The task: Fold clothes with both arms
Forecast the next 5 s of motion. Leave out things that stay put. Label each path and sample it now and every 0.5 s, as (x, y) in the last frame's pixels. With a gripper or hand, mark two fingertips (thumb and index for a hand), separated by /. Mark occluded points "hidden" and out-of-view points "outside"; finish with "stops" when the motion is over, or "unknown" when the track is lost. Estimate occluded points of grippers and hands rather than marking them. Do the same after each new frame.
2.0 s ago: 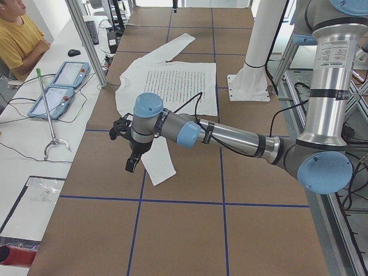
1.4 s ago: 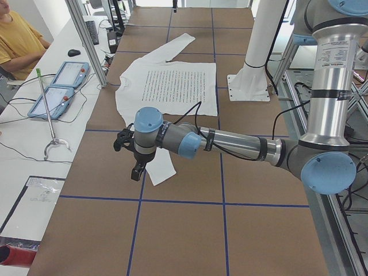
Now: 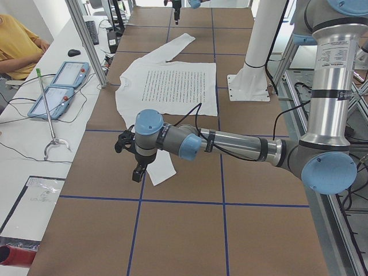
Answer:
hand on the left: (40, 53)/(44, 55) (41, 50)/(46, 52) (41, 48)/(46, 50) (40, 47)/(45, 49) (41, 46)/(45, 48) (41, 45)/(45, 47) (40, 43)/(45, 45) (38, 39)/(44, 43) (35, 38)/(41, 44) (36, 39)/(42, 44) (37, 40)/(44, 45)
hand on the right: (44, 45)/(45, 51) (44, 45)/(45, 50) (43, 45)/(44, 50) (42, 45)/(42, 51) (42, 45)/(41, 51) (42, 45)/(40, 51) (42, 43)/(40, 50) (41, 41)/(39, 49) (39, 40)/(36, 48) (40, 41)/(37, 48) (41, 41)/(40, 48)
robot's right gripper: (178, 25)/(179, 20) (181, 32)/(183, 28) (183, 33)/(186, 30) (185, 34)/(188, 31) (185, 35)/(188, 32) (185, 36)/(187, 33) (184, 37)/(186, 33) (184, 37)/(185, 35) (186, 36)/(186, 36) (184, 35)/(184, 35) (175, 39)/(175, 39)

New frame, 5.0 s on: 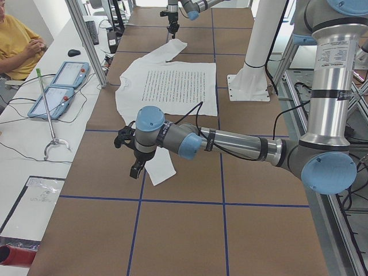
robot's left gripper: (136, 176)/(147, 158) (137, 175)/(147, 158) (137, 175)/(147, 158) (137, 175)/(147, 158) (137, 175)/(147, 158) (137, 175)/(148, 158) (142, 169)/(152, 152) (142, 163)/(153, 147) (138, 161)/(149, 145) (136, 184)/(144, 167) (144, 188)/(149, 173)
robot's right gripper: (174, 40)/(174, 40) (154, 48)/(154, 48) (138, 59)/(138, 59) (144, 84)/(144, 84) (145, 90)/(145, 90) (144, 92)/(147, 92) (140, 87)/(151, 88) (136, 69)/(147, 71) (137, 44)/(146, 46) (147, 31)/(155, 32) (153, 29)/(160, 30)

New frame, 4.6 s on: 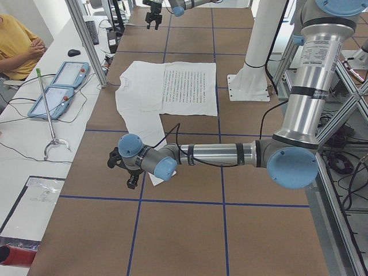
white long-sleeved printed shirt: (161, 102) (161, 102) (161, 102) (161, 102) (161, 102) (161, 102) (161, 101) (162, 99) (163, 97) (164, 93) (165, 90)
hand on the right: (37, 41)/(33, 45) (37, 41)/(33, 45) (37, 41)/(33, 45) (38, 41)/(34, 46) (40, 43)/(39, 47) (42, 44)/(43, 49) stops
robot's left gripper: (136, 185)/(143, 168) (146, 188)/(150, 174) (153, 186)/(157, 174) (155, 186)/(158, 177) (156, 187)/(159, 178) (157, 185)/(158, 182) (158, 181)/(158, 181) (160, 161)/(160, 161) (162, 125)/(162, 125) (168, 84)/(168, 84) (169, 61)/(169, 61)
robot's right gripper: (149, 30)/(157, 31) (153, 29)/(160, 30) (154, 29)/(160, 29) (153, 29)/(160, 29) (153, 29)/(160, 29) (153, 29)/(160, 29) (154, 29)/(161, 29) (154, 29)/(161, 29) (154, 28)/(161, 29) (159, 23)/(165, 23) (161, 22)/(167, 22)

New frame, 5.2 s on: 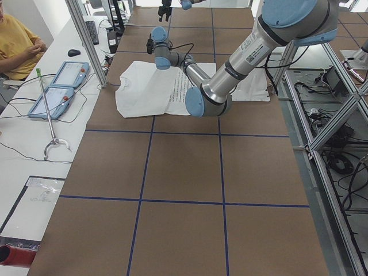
robot's left gripper: (169, 57)/(169, 57) (176, 54)/(176, 54) (177, 57)/(177, 57) (175, 60)/(174, 51) (168, 80)/(169, 69) (159, 102)/(161, 91) (162, 111)/(165, 100) stops
robot's right gripper: (161, 22)/(167, 22) (162, 22)/(167, 22) (161, 22)/(167, 22) (161, 27)/(166, 27) (171, 44)/(177, 43) (196, 56)/(202, 53) (210, 62)/(216, 58) (214, 64)/(220, 60) stops

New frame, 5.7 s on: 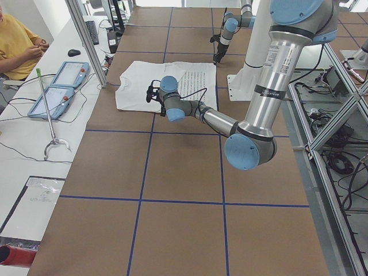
hand on the left: (37, 46)/(42, 50) (37, 45)/(42, 49) (35, 42)/(41, 45) (33, 38)/(39, 42) (32, 36)/(38, 40) (34, 38)/(40, 42) (36, 40)/(41, 44) (37, 44)/(45, 48) (36, 45)/(45, 47) (27, 37)/(28, 36) (22, 31)/(17, 27)
hand on the right: (41, 43)/(41, 49) (41, 43)/(40, 48) (40, 42)/(38, 47) (38, 40)/(36, 46) (37, 39)/(34, 43) (37, 37)/(34, 37) (37, 35)/(33, 33) (35, 36)/(29, 40) (32, 39)/(28, 44) (28, 36)/(22, 37) (26, 34)/(19, 31)
robot's left gripper: (163, 114)/(165, 101) (163, 114)/(166, 101) (166, 115)/(168, 103) (170, 112)/(170, 100) (195, 105)/(192, 93) (213, 110)/(209, 100) (214, 116)/(210, 107) (215, 117)/(212, 110) (217, 117)/(215, 111) (217, 115)/(217, 114) (219, 105)/(219, 105)

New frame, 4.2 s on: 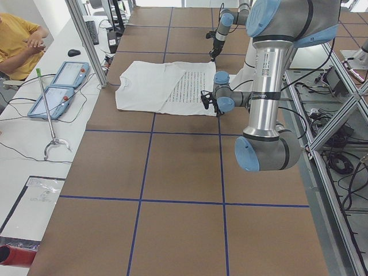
white long-sleeved printed shirt: (167, 88) (167, 88) (169, 87) (172, 85) (171, 84) (165, 84) (159, 85) (154, 85) stops
hand on the left: (36, 45)/(45, 47) (22, 33)/(17, 29) (23, 31)/(20, 28) (26, 32)/(27, 30) (29, 33)/(33, 32) (31, 34)/(36, 36) (34, 35)/(40, 40) (35, 35)/(41, 41) (30, 30)/(35, 35) (28, 29)/(34, 33) (26, 28)/(33, 32)
hand on the right: (31, 40)/(28, 45) (25, 34)/(18, 32) (27, 35)/(21, 32) (30, 36)/(25, 35) (33, 38)/(29, 38) (37, 41)/(33, 44) (40, 44)/(37, 49) (42, 46)/(40, 54) stops
robot's left gripper: (218, 117)/(216, 112) (217, 113)/(217, 113) (221, 97)/(221, 97) (223, 88)/(223, 88) (207, 84)/(207, 84) (171, 85)/(171, 85) (142, 90)/(142, 90) (130, 98)/(130, 97) (129, 101)/(129, 101) (129, 102)/(128, 99) (129, 103)/(127, 95)
robot's right gripper: (213, 62)/(213, 62) (213, 62)/(213, 62) (217, 56)/(217, 56) (223, 49)/(223, 49) (209, 46)/(209, 46) (180, 43)/(180, 43) (158, 44)/(158, 44) (147, 51)/(147, 51) stops

